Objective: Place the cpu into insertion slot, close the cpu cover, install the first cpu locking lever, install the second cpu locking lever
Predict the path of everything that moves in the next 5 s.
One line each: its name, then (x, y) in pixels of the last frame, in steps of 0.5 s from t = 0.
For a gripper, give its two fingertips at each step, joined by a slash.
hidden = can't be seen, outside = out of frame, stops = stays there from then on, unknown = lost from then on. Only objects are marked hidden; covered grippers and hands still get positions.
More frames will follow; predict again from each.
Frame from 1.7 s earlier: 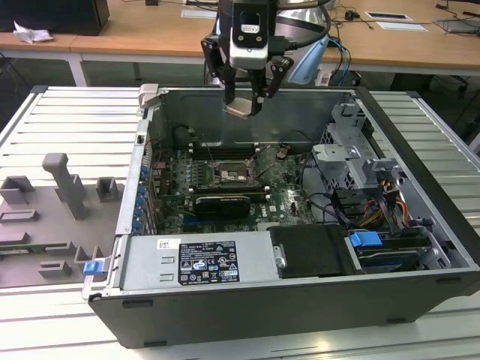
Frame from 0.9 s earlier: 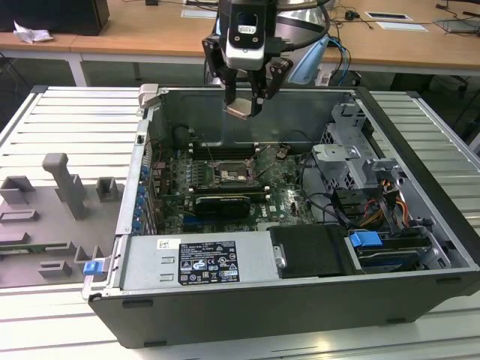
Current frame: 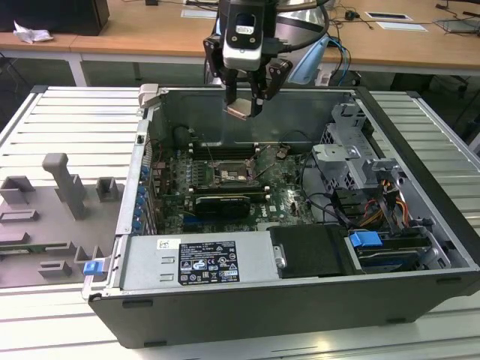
gripper: (254, 119)/(233, 108) (254, 119)/(233, 109) (254, 120)/(234, 109) (254, 120)/(234, 109) (254, 122)/(236, 109) (253, 123)/(237, 110) (253, 124)/(238, 110) (253, 124)/(239, 110) stops

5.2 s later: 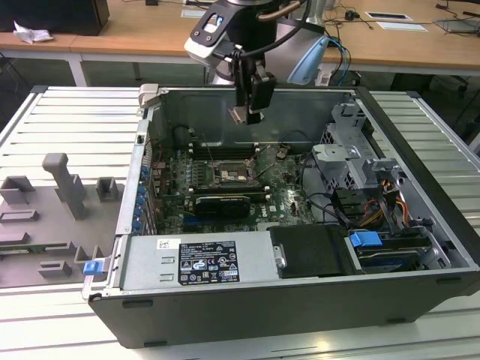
silver CPU chip: (246, 114) (247, 115) (247, 115) (247, 116) (247, 117) (247, 120) (247, 123) (246, 126) (246, 128) (246, 130) (245, 132)
gripper: (252, 127)/(243, 112) (251, 128)/(243, 112) (251, 128)/(244, 113) (250, 129)/(245, 113) (250, 130)/(246, 114) (249, 133)/(246, 117) (249, 136)/(245, 120) (248, 139)/(245, 123) (248, 141)/(244, 125) stops

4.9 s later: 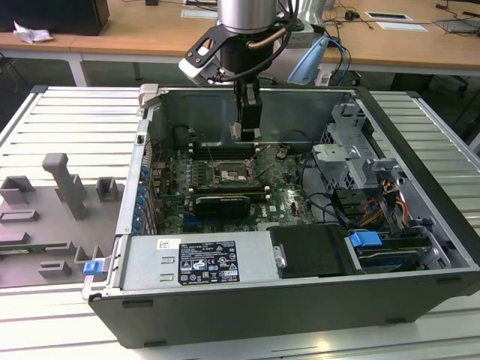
silver CPU chip: (245, 132) (245, 134) (245, 135) (245, 136) (243, 138) (237, 144) (236, 149) (235, 154) (235, 158) (235, 162) (235, 165)
gripper: (247, 144)/(244, 128) (247, 146)/(244, 130) (247, 147)/(243, 131) (246, 148)/(243, 132) (247, 150)/(244, 134) (240, 156)/(237, 140) (237, 161)/(234, 145) (237, 166)/(234, 150) (237, 170)/(234, 154) (236, 174)/(234, 158) (236, 176)/(234, 160)

